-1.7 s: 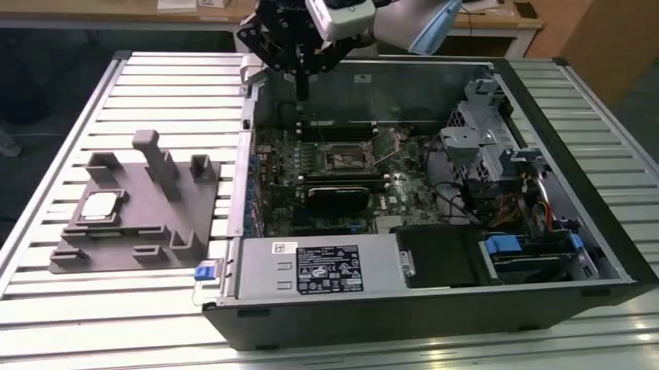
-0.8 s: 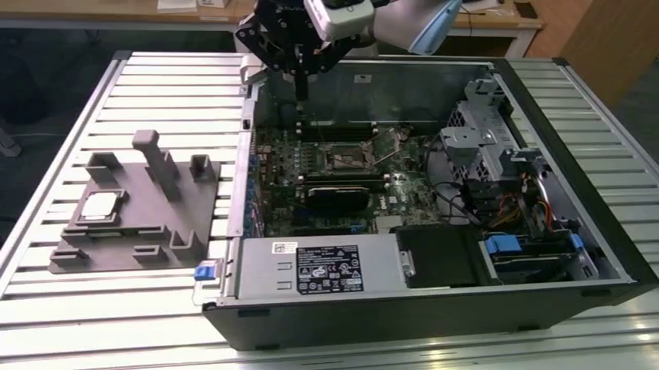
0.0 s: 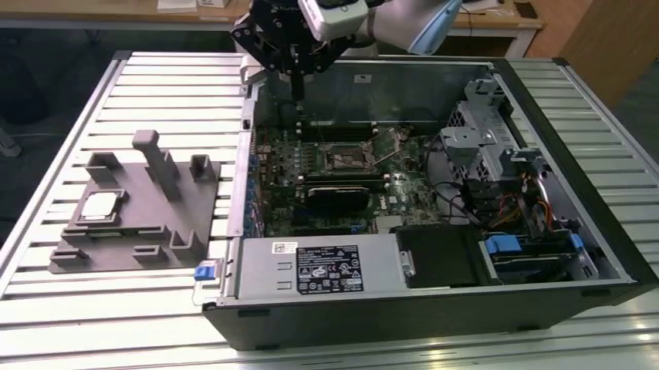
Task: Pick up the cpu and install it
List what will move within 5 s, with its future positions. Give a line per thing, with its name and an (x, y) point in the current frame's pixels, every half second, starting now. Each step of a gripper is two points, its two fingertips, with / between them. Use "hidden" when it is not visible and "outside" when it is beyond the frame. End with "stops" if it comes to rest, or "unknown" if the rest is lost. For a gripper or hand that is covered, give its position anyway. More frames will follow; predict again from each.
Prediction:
gripper: (301, 106)/(300, 106) (297, 106)/(297, 106) (293, 106)/(292, 106) (288, 106)/(287, 106) (283, 106)/(282, 106) (277, 106)/(277, 106) (272, 106)/(271, 106) (265, 106)/(265, 106) (259, 106)/(258, 106) (252, 106)/(252, 106) (245, 106)/(244, 106)

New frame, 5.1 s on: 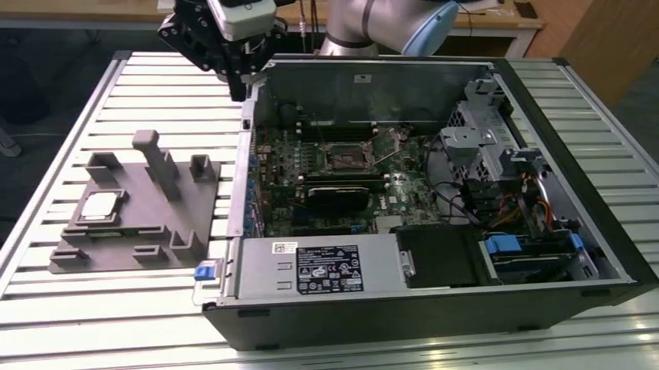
gripper: (243, 106)/(243, 106) (236, 106)/(235, 106) (228, 107)/(228, 107) (221, 107)/(220, 107) (213, 107)/(212, 107) (205, 107)/(204, 107) (197, 107)/(196, 107) (188, 107)/(188, 107) (180, 107)/(179, 107) (172, 108)/(172, 108) (166, 110)/(166, 110)

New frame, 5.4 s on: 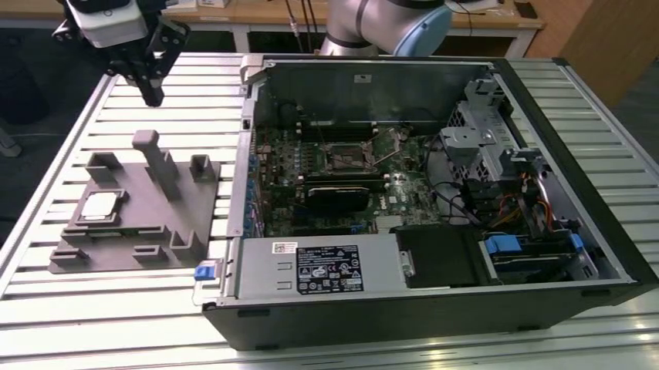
gripper: (163, 112)/(162, 112) (158, 114)/(157, 114) (152, 116)/(152, 116) (147, 118)/(146, 118) (140, 119)/(140, 119) (134, 121)/(134, 121) (128, 122)/(128, 122) (123, 124)/(123, 124) (120, 127)/(120, 127) (118, 130)/(118, 130) (116, 132)/(115, 132)

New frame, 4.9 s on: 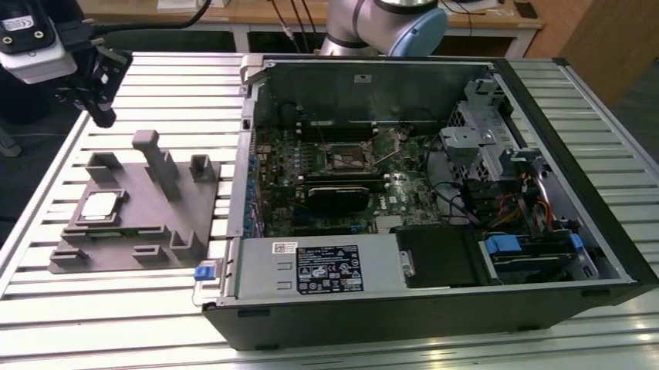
gripper: (116, 132)/(116, 132) (114, 134)/(114, 134) (112, 136)/(111, 136) (109, 138)/(109, 138) (107, 141)/(106, 141) (105, 143)/(104, 143) (103, 146)/(103, 146) (102, 149)/(101, 149) stops

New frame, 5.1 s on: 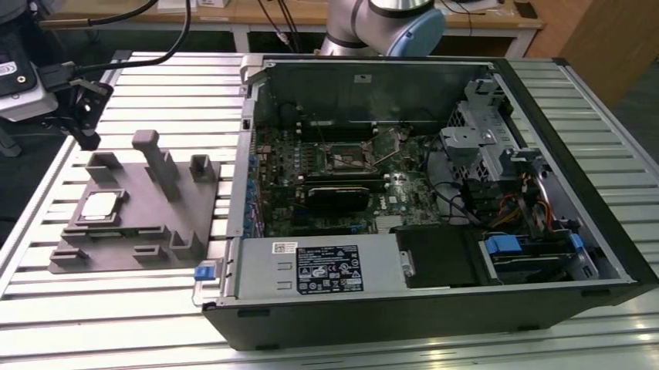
gripper: (101, 154)/(101, 153) (102, 155)/(101, 155) (102, 157)/(102, 157) (103, 160)/(102, 160) (103, 162)/(103, 162) (103, 165)/(102, 165) (102, 168)/(102, 168) (102, 170)/(101, 170) (100, 173)/(100, 173) (100, 176)/(99, 176) (100, 179)/(99, 179)

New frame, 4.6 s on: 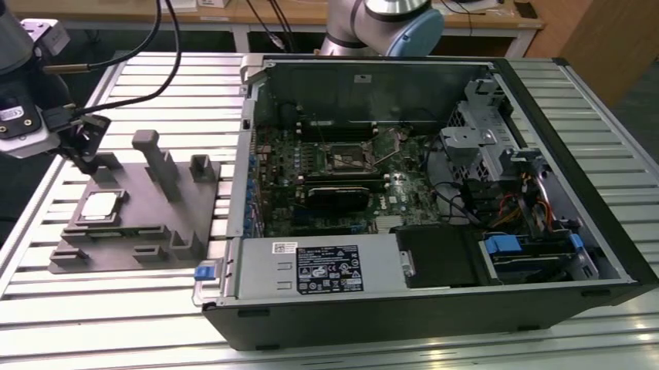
gripper: (100, 176)/(99, 176) (100, 180)/(99, 180) (100, 183)/(99, 183) (99, 185)/(99, 185) (100, 187)/(99, 187) (99, 190)/(99, 190) (99, 193)/(99, 193) (100, 197)/(100, 197) (102, 201)/(102, 201) (104, 204)/(103, 204) (105, 207)/(104, 207)

